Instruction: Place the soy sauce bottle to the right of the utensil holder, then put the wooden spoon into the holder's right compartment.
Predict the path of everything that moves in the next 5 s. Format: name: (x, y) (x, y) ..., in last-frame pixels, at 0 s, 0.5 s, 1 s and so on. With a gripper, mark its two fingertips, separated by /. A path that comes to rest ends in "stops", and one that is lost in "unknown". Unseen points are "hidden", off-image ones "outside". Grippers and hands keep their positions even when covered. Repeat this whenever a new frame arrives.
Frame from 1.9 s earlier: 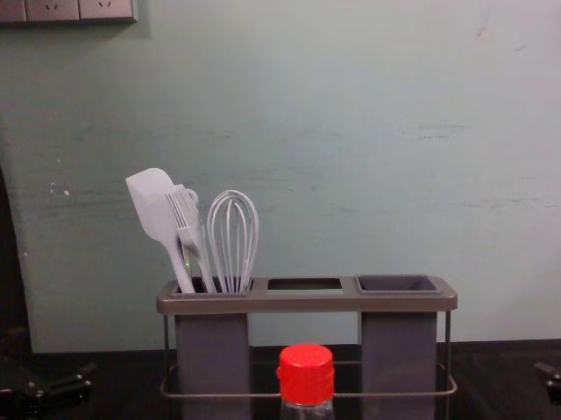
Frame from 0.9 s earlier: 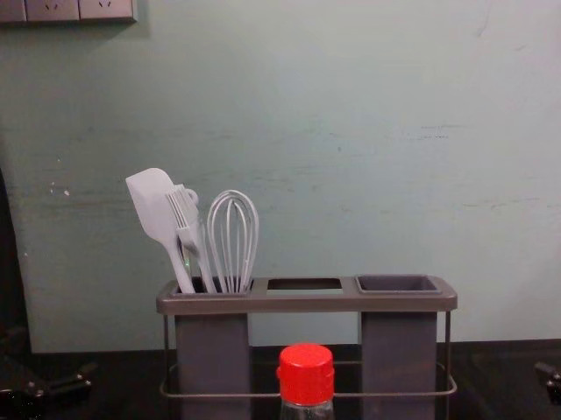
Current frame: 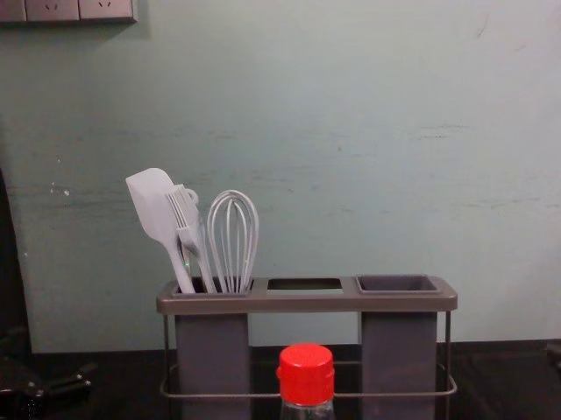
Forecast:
soy sauce bottle with red cap: (307, 389) (307, 389) (307, 389) (307, 389) (307, 389) (307, 389) (307, 389) (304, 391) (303, 393) (322, 380) (439, 367)
right gripper: (549, 349)/(559, 339) outside outside (482, 414)/(502, 357) (347, 418)/(383, 370) (278, 412)/(327, 356) (266, 409)/(316, 356) (277, 400)/(310, 364) (282, 397)/(307, 367) (303, 359)/(331, 330) (429, 326)/(449, 301)

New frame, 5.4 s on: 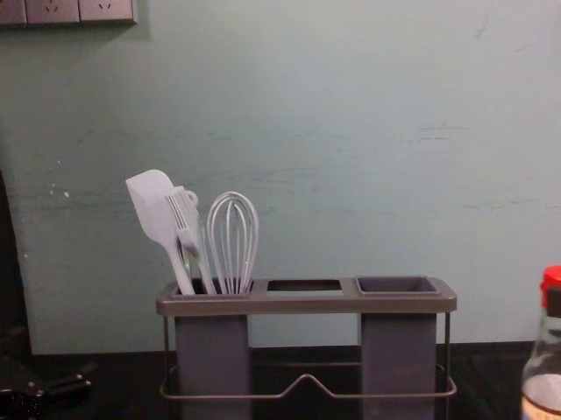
soy sauce bottle with red cap: (550, 359) (542, 357) (514, 348) (502, 354) stops
right gripper: (550, 302)/(559, 282) (536, 299)/(554, 279) (503, 288)/(525, 271) (490, 295)/(512, 280) (487, 297)/(511, 280) (480, 301)/(522, 277) (486, 280)/(526, 254) (492, 260)/(530, 230) (495, 248)/(532, 216) outside outside

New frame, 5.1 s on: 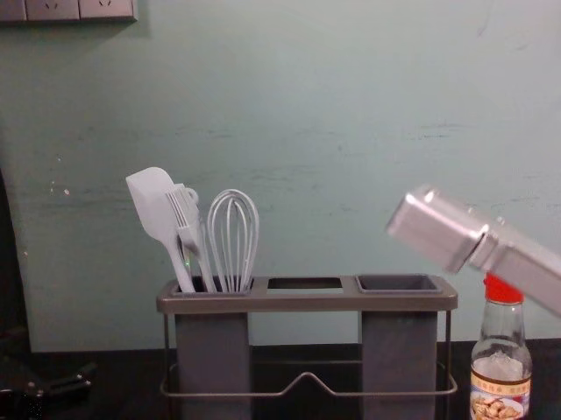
wooden spoon: hidden hidden hidden hidden hidden hidden (366, 401) (410, 335) (423, 223) (389, 167) (365, 151)
right gripper: outside outside outside outside outside outside (337, 418)/(386, 376) (350, 307)/(392, 264) (352, 159)/(395, 129) (330, 112)/(370, 85) (312, 101)/(348, 76)

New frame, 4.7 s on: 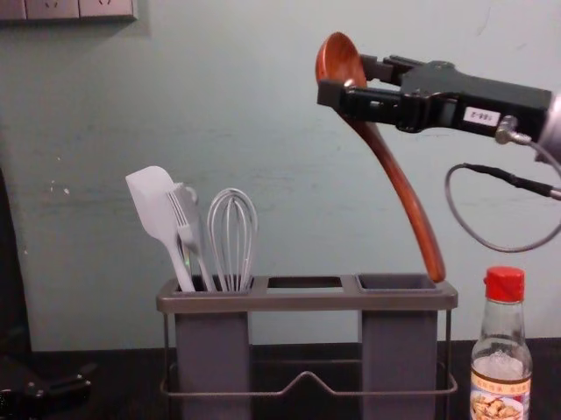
wooden spoon: (376, 144) (357, 155) (351, 169) (351, 192) (357, 221) (366, 243) (373, 256) (382, 267) (384, 270) (390, 282) (406, 284)
right gripper: (322, 93)/(359, 67) (305, 107)/(341, 82) (300, 124)/(335, 98) (303, 147)/(337, 120) (320, 178)/(354, 150) (341, 203)/(375, 172) (358, 220)/(393, 187) (372, 236)/(407, 201) (371, 237)/(407, 202) (372, 234)/(407, 195) (384, 210)/(422, 174)

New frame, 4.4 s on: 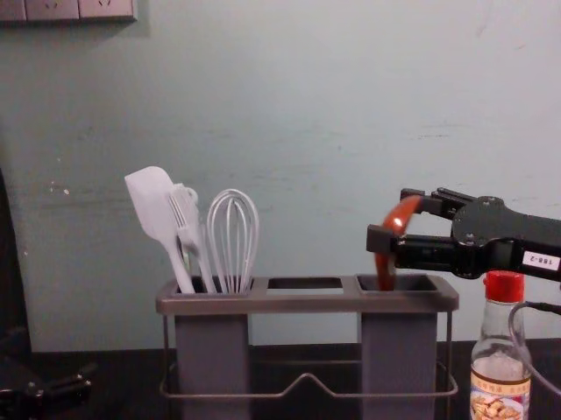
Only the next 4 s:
wooden spoon: (387, 282) (403, 284) (419, 286) (429, 287) stops
right gripper: (370, 239)/(404, 199) (382, 215)/(419, 178) (394, 190)/(434, 156) (421, 195)/(458, 164) (471, 244)/(497, 215) (521, 293)/(537, 267) (549, 335)/(559, 312) (537, 350)/(559, 330) (534, 352)/(559, 333)

